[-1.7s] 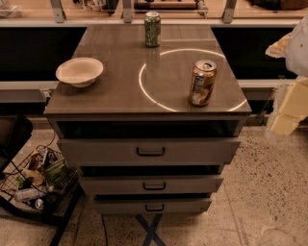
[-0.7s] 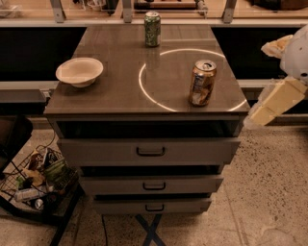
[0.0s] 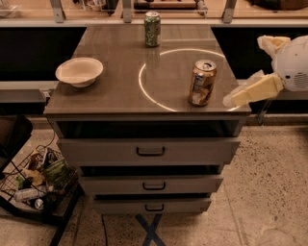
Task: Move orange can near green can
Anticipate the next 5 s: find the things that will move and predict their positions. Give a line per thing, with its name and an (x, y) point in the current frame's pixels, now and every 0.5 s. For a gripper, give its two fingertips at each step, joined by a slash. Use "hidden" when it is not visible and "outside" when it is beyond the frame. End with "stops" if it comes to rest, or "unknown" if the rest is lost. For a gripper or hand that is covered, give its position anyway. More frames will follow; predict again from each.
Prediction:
robot gripper: (226, 101)/(259, 40) (222, 100)/(256, 44) (217, 99)/(252, 48) (212, 103)/(247, 57) (206, 105)/(240, 62) (202, 107)/(234, 66) (198, 106)/(228, 66) (196, 105)/(224, 64) (194, 100)/(218, 67) (191, 92)/(209, 72) (189, 90)/(204, 74)

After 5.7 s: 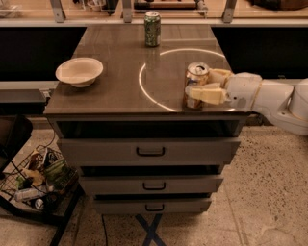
orange can: (196, 86) (198, 61) (199, 36) (189, 22) (179, 17) (179, 21) (184, 26) (184, 30) stops
robot gripper: (187, 91)/(202, 74) (188, 65)/(203, 49) (189, 39)/(205, 24) (179, 22)/(193, 11) (169, 16)/(182, 8) (170, 21)/(183, 13) (176, 26)/(189, 19) (176, 30)/(188, 23) stops

